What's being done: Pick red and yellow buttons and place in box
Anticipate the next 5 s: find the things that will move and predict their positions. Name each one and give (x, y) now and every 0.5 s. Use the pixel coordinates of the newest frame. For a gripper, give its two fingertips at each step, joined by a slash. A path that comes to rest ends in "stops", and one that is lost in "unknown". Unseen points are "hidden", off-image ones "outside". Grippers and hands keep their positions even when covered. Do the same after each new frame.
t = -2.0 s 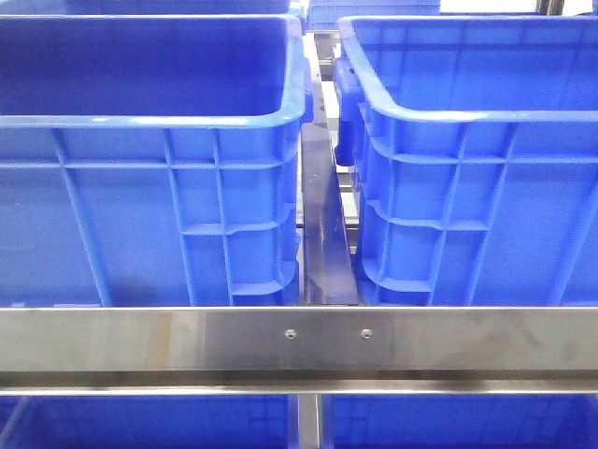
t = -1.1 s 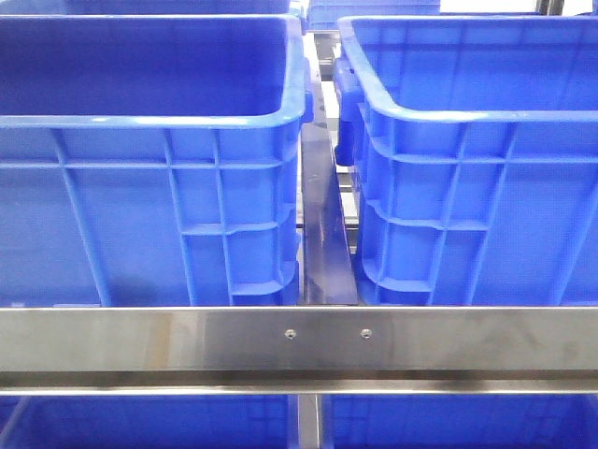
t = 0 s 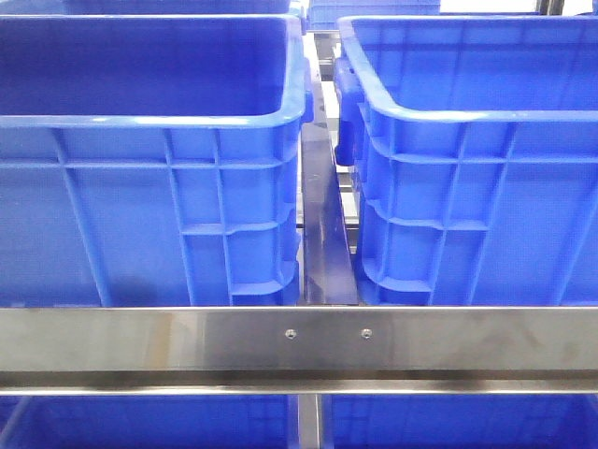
left gripper: outside outside (0, 45)/(8, 41) (73, 112)/(144, 113) (84, 135)/(139, 134) (94, 157)/(134, 156) (101, 170)/(131, 168) outside outside outside outside

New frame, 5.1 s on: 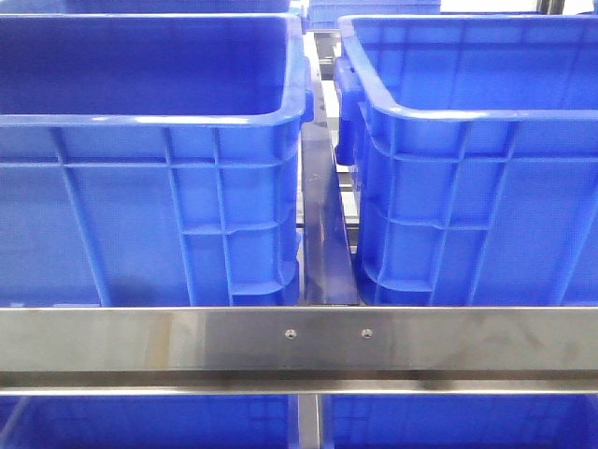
red push button: hidden hidden hidden hidden hidden hidden hidden hidden (496, 14) (491, 64) (492, 98)

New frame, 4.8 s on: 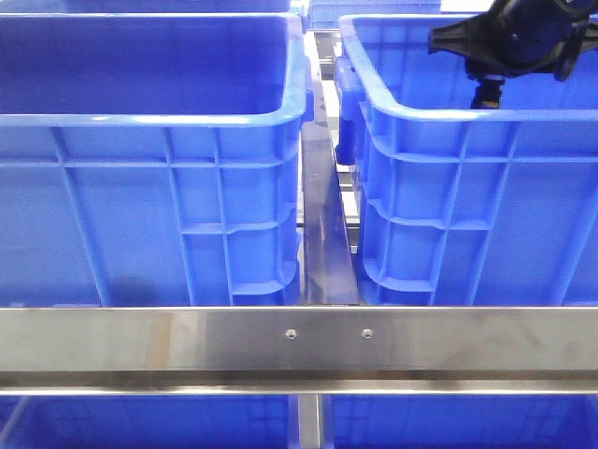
red push button: (488, 94) (498, 103) hidden (490, 123) stops
left gripper: outside outside outside outside outside outside outside outside outside (0, 51)/(28, 47) (0, 111)/(42, 107)
right gripper: (471, 77)/(505, 78) (481, 86)/(515, 87) (470, 114)/(505, 115) (458, 110)/(512, 112) (457, 85)/(518, 86) outside outside outside outside outside outside

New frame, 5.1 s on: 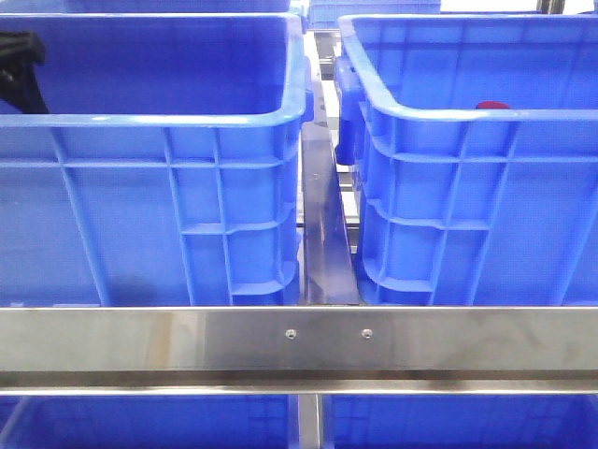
left gripper: (0, 126)/(46, 123) (2, 168)/(43, 165) (3, 149)/(26, 141) (0, 91)/(11, 73) outside outside outside outside outside outside outside

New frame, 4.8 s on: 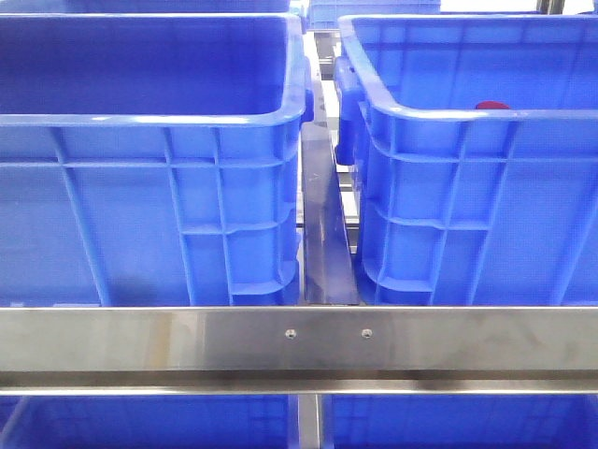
yellow push button: hidden hidden hidden hidden hidden (586, 64) (585, 97) hidden (580, 123) stops
right gripper: outside outside outside outside outside (579, 22)/(596, 26) (571, 74)/(596, 76) (564, 104)/(596, 106) (556, 106)/(596, 108) outside outside

